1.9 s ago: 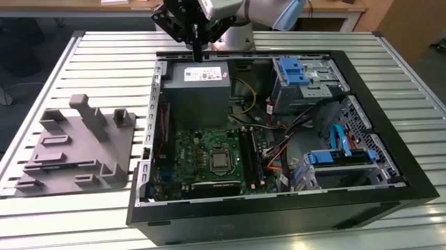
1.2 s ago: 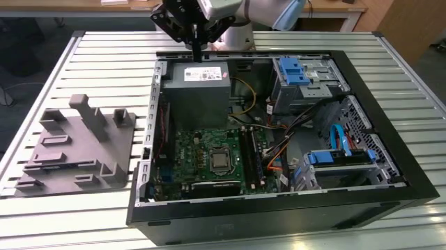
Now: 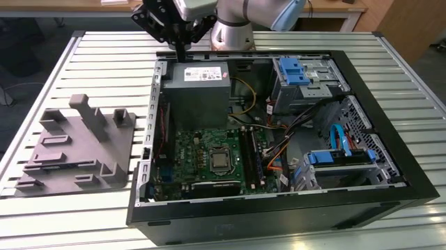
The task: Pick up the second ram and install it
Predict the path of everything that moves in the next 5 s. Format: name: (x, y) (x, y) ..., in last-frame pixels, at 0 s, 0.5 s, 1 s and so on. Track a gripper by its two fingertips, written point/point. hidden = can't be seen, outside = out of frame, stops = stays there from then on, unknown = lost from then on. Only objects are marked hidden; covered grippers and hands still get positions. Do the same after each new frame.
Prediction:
gripper: (181, 62)/(181, 62) (176, 62)/(176, 62) (171, 63)/(171, 63) (166, 63)/(166, 63) (161, 63)/(161, 63) (156, 63)/(156, 63) (151, 64)/(151, 64) (146, 64)/(146, 64) (142, 64)/(141, 64) (136, 64)/(136, 64) (130, 65)/(130, 65)

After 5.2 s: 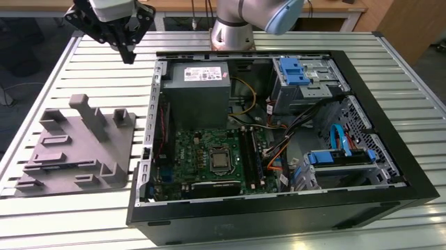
gripper: (126, 65)/(126, 65) (120, 66)/(120, 66) (116, 66)/(116, 66) (112, 66)/(112, 66) (108, 67)/(108, 67) (105, 67)/(105, 67) (102, 67)/(101, 67) (98, 68)/(98, 68) (95, 68)/(95, 68) (91, 68)/(91, 68) (89, 69)/(89, 69)

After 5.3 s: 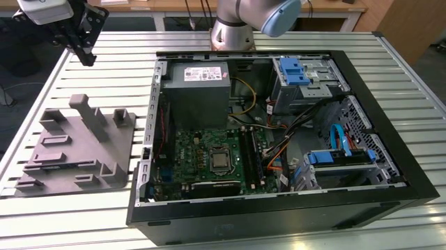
gripper: (88, 69)/(88, 69) (86, 69)/(85, 69) (83, 69)/(83, 69) (81, 70)/(81, 70) (79, 70)/(79, 70) (76, 70)/(76, 70) (74, 70)/(74, 70) (72, 70)/(72, 70) (71, 71)/(71, 71) stops

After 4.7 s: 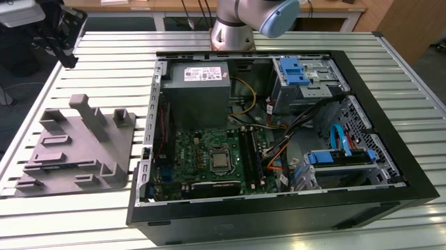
gripper: (69, 71)/(69, 71) (69, 73)/(69, 73) (64, 75)/(64, 75) (59, 78)/(59, 78) (57, 79)/(57, 79) (56, 79)/(56, 79) (54, 81)/(54, 81) (53, 82)/(53, 82) (52, 84)/(52, 84) stops

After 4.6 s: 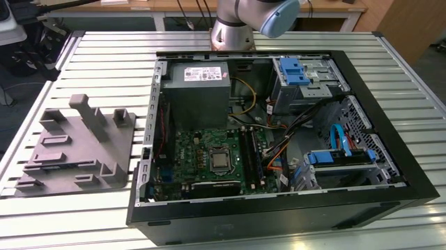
gripper: (52, 85)/(52, 85) (51, 86)/(51, 86) (51, 87)/(51, 87) (50, 88)/(50, 88) (50, 89)/(49, 89) (49, 90)/(49, 90) (48, 91)/(48, 91) (47, 93)/(47, 93) (46, 94)/(46, 94) (46, 98)/(45, 98) (45, 100)/(45, 100)

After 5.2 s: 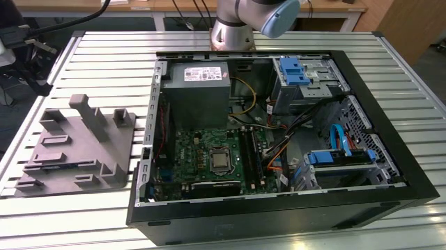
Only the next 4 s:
gripper: (45, 101)/(45, 101) (44, 103)/(44, 103) (44, 105)/(44, 105) (44, 107)/(43, 107) (43, 108)/(43, 108) (43, 110)/(43, 110) stops

